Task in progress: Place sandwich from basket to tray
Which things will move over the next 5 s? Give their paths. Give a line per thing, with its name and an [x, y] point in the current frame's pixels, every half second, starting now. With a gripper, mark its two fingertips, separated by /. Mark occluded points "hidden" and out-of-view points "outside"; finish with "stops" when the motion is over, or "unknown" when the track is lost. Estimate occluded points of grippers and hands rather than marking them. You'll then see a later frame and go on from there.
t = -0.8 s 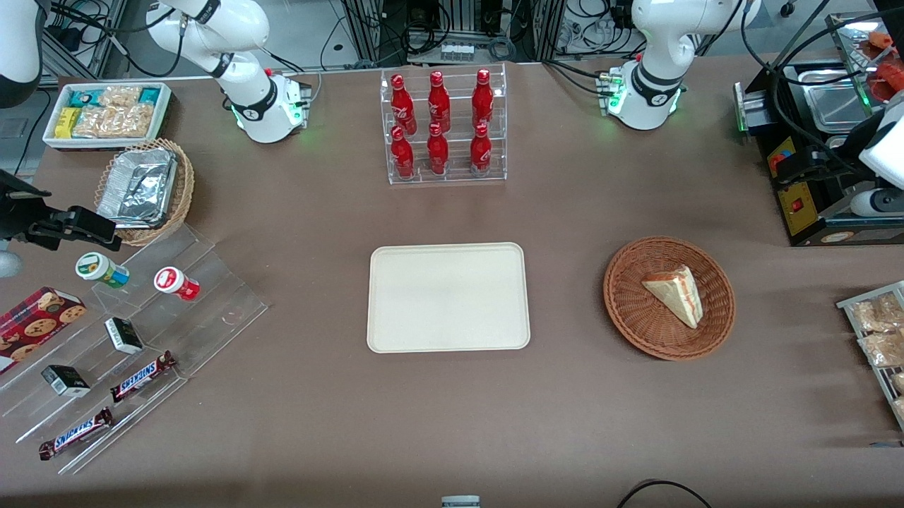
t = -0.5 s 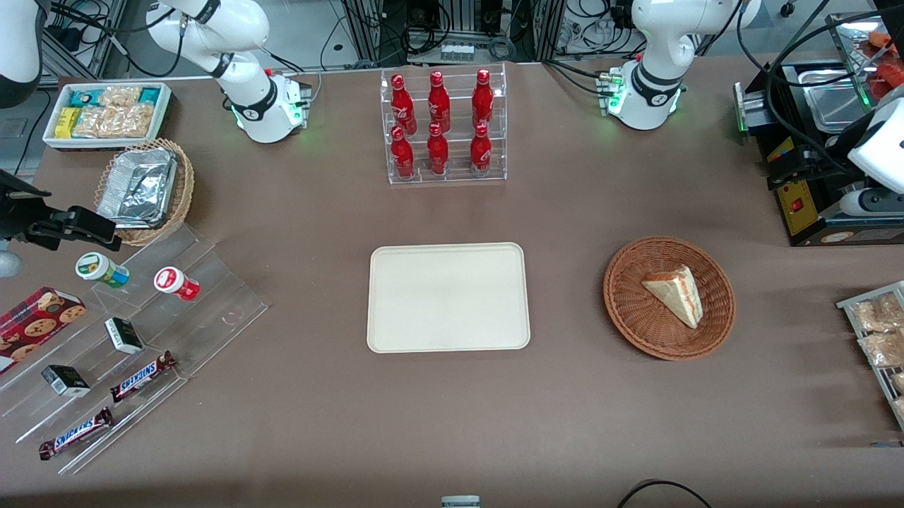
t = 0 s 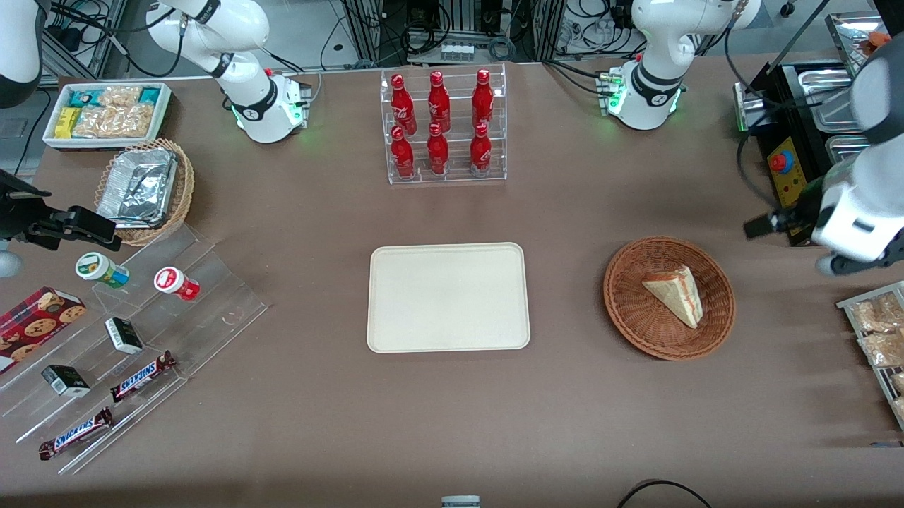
triangular sandwich: [677, 295] [677, 295] [677, 295] [677, 295] [678, 297] [675, 294] [628, 281] [525, 275] [474, 278] [458, 286] [441, 295]
gripper: [750, 232]/[801, 217] [709, 274]/[741, 246] [685, 276]/[712, 250] [669, 280]/[695, 255] [669, 285]/[685, 268] [673, 285]/[679, 279] [630, 251]/[636, 248] [515, 237]/[521, 236] [445, 246]/[450, 246] [435, 264]/[441, 263] [437, 272]/[447, 271]

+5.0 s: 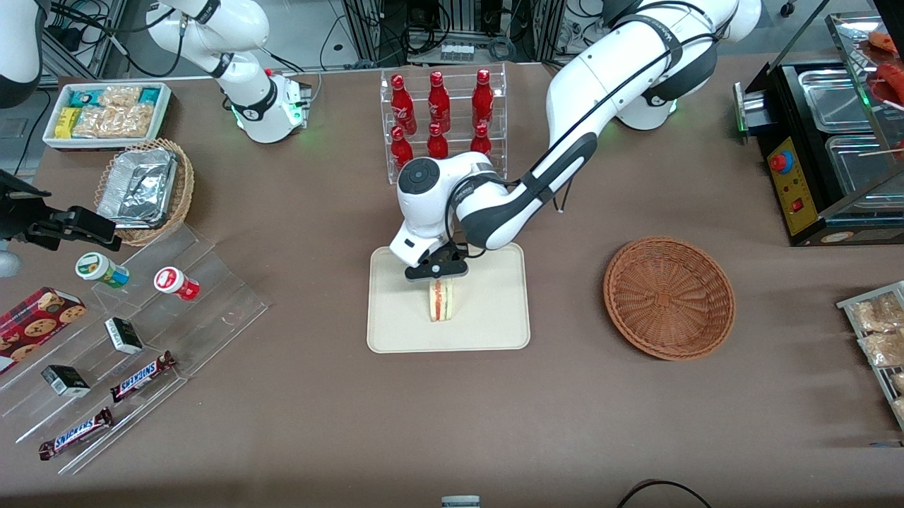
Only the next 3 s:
gripper: [437, 272]/[447, 271] [430, 269]/[467, 259] [512, 258]/[555, 232] [590, 265]/[632, 233] [685, 238]/[739, 214] [762, 204]/[820, 198] [765, 170]/[823, 171]

